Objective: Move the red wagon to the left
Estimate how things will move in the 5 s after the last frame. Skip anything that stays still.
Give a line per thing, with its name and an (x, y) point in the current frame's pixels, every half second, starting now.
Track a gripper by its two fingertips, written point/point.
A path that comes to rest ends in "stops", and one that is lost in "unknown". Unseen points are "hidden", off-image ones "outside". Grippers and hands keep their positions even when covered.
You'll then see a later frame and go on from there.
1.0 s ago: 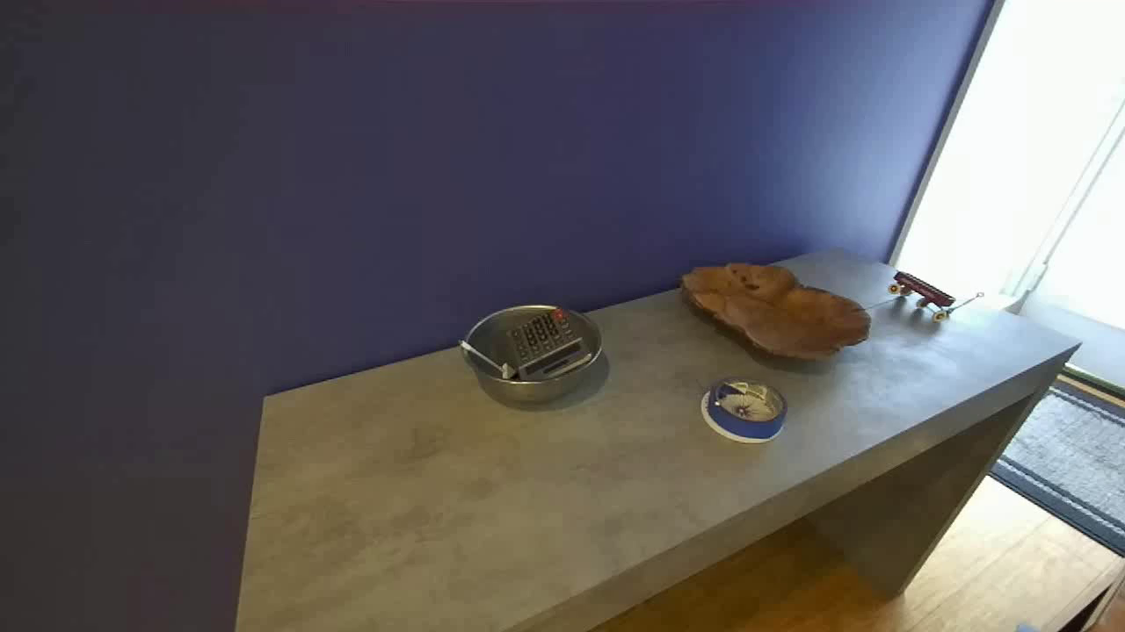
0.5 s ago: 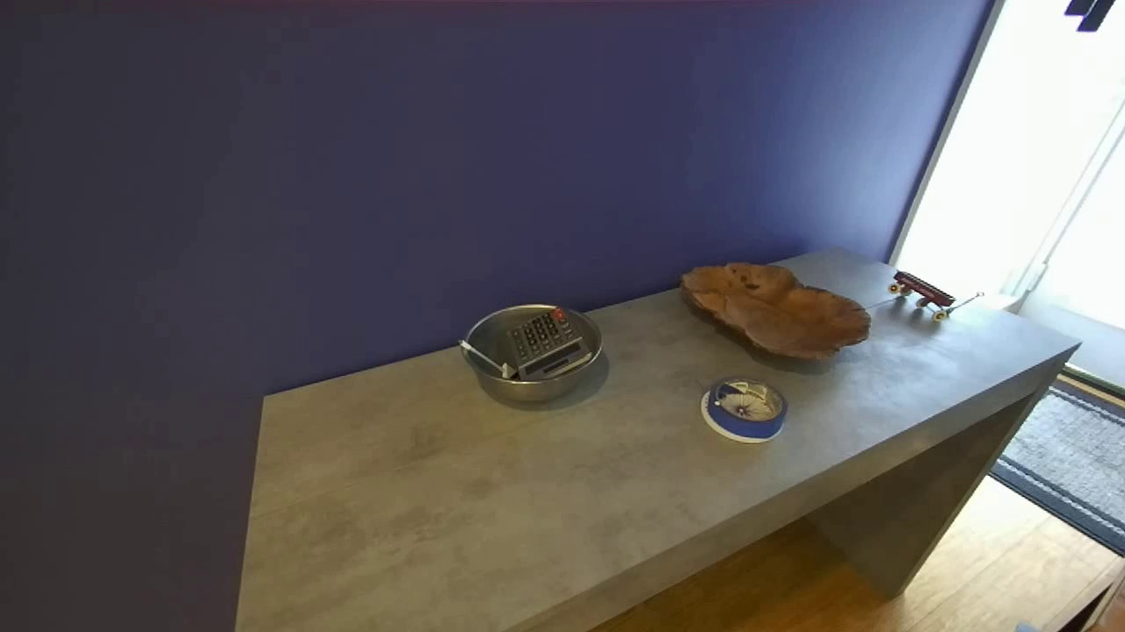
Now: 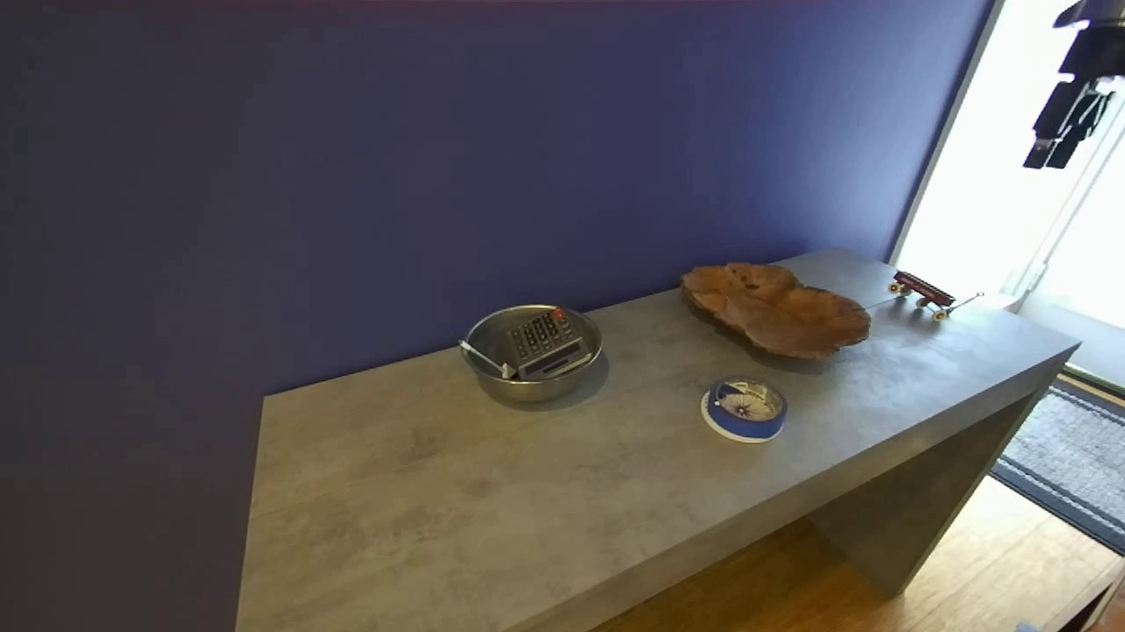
red toy wagon: (923, 295) (923, 295) (923, 295) (923, 295) (923, 295) (923, 295) (921, 295) (914, 294) (915, 286) (929, 271) (947, 260)
gripper: (1054, 168)/(1032, 169) (1051, 175)/(1029, 177) (982, 240)/(958, 240) (953, 274)/(929, 279) (939, 274)/(913, 278) (924, 275)/(895, 277) (916, 287)/(892, 289) (901, 288)/(894, 288) (897, 281)/(896, 281) (910, 264)/(909, 264) (939, 244)/(938, 244)

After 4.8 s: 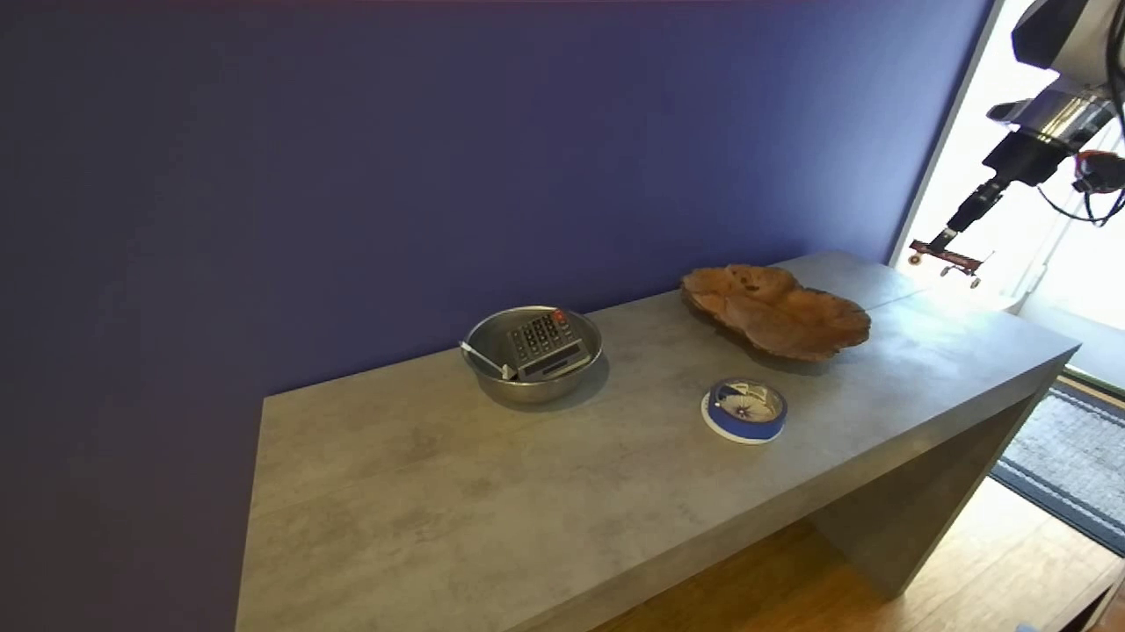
red toy wagon: (946, 260) (946, 260) (898, 263) (849, 245) (825, 266) (797, 290) (727, 383) (693, 409) (636, 419) (586, 428) (579, 443)
gripper: (934, 250)/(934, 250) (937, 253)/(937, 253) (893, 257)/(894, 258) (850, 238)/(852, 239) (850, 240)/(852, 242) (815, 287)/(820, 290) (754, 395)/(759, 398) (704, 418)/(709, 420) (647, 442)/(650, 446) (575, 448)/(577, 452) (558, 480)/(559, 485)

